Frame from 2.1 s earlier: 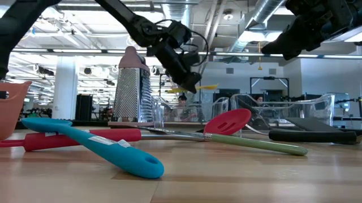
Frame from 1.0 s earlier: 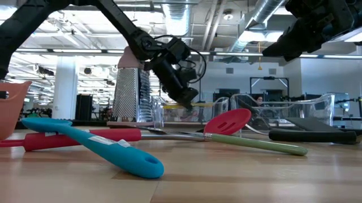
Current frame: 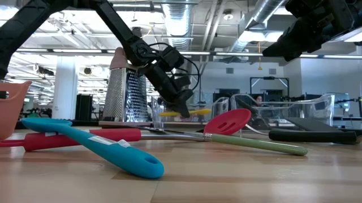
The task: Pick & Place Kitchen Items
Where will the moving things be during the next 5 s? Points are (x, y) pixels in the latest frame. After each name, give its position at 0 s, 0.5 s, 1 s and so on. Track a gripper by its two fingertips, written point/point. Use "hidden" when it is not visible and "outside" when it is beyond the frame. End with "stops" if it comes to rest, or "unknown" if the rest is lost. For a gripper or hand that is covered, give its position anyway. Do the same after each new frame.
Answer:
yellow utensil: (185, 113) (184, 128) stops
robot's left gripper: (187, 116)/(188, 116) (192, 111)/(194, 111) (204, 79)/(204, 79) (198, 13)/(198, 13) outside (151, 5)/(151, 5) (128, 2)/(128, 2) outside outside outside outside
robot's right gripper: (264, 53)/(264, 53) (264, 53)/(264, 53) (263, 52)/(263, 53) (263, 53)/(263, 53) (263, 53)/(263, 53) (263, 52)/(263, 52) (260, 44)/(260, 44) (261, 47)/(261, 47) stops

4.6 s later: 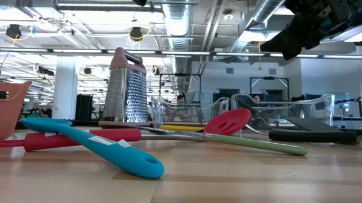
blue silicone brush: (95, 145) (95, 145) (95, 145) (95, 145) (95, 145) (95, 145) (95, 145) (94, 145) (88, 133) (74, 81) hidden
green-handled knife: (222, 139) (222, 139) (222, 139) (222, 139) (222, 139) (222, 139) (224, 140) (226, 140) (228, 140) (232, 140) (235, 141)
robot's left gripper: outside outside outside (127, 53)/(127, 53) (117, 69)/(113, 68) (111, 100)/(90, 97) (97, 125)/(70, 125) (92, 149)/(61, 150) (92, 162)/(66, 163) (80, 128)/(78, 127) outside

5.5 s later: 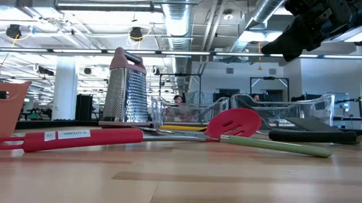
blue silicone brush: hidden (90, 1) (154, 10) (203, 28) (206, 34) (193, 56) (188, 75) (187, 93) (186, 104) (185, 105) (183, 107)
robot's left gripper: outside outside outside (213, 23)/(213, 23) (213, 33)/(214, 33) (200, 54)/(201, 54) (194, 68)/(194, 68) (195, 91)/(195, 91) (193, 103)/(193, 103) (192, 107)/(192, 107) (190, 108)/(190, 108)

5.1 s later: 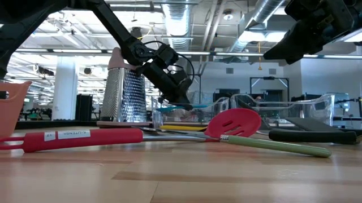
blue silicone brush: (182, 108) (182, 108) (183, 111) (184, 116) (185, 121) (186, 124) stops
robot's left gripper: (190, 109)/(190, 108) (189, 109)/(190, 109) (189, 109)/(190, 108) (189, 108)/(191, 108) (192, 105)/(193, 104) (203, 84)/(203, 84) (192, 44)/(192, 44) outside outside outside (145, 4)/(145, 4)
robot's right gripper: (265, 56)/(265, 56) (265, 56)/(265, 56) (265, 56)/(265, 56) (265, 56)/(265, 56) (265, 56)/(265, 56) (265, 56)/(265, 56) (265, 56)/(265, 56) (265, 56)/(265, 56) (260, 48)/(260, 48) (263, 14)/(263, 15) outside

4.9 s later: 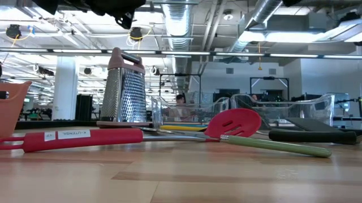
knife with pale blue handle: hidden hidden hidden hidden hidden (352, 131) (336, 68) (303, 21) (272, 22) (253, 23) (252, 23)
robot's left gripper: (144, 1)/(144, 1) (150, 16)/(150, 16) (152, 19)/(152, 19) (152, 18)/(152, 18) (152, 18)/(152, 18) (152, 17)/(152, 17) (159, 9)/(159, 9) (166, 7)/(166, 6) (185, 2)/outside outside outside
robot's right gripper: outside outside outside outside outside outside outside outside (252, 9)/(251, 9) (236, 17)/(236, 18) (236, 16)/(236, 17)

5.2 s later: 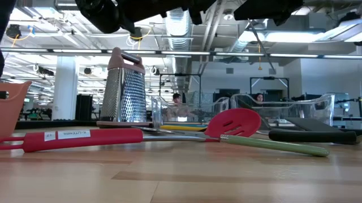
knife with pale blue handle: (251, 24) (252, 24) (253, 23) hidden hidden (89, 20) (37, 16) (17, 12) (12, 60) (12, 80) (11, 80)
robot's left gripper: outside outside outside outside outside outside (76, 14)/(76, 13) (18, 26)/(17, 25) outside outside (37, 12)/outside
robot's right gripper: (236, 16)/(236, 17) (236, 16)/(236, 17) (236, 16)/(236, 17) outside/(241, 4) outside (282, 20)/(282, 21) (283, 55)/(283, 55) (281, 53)/(281, 53) (280, 52)/(280, 52) (282, 53)/(282, 53) (285, 55)/(285, 55)

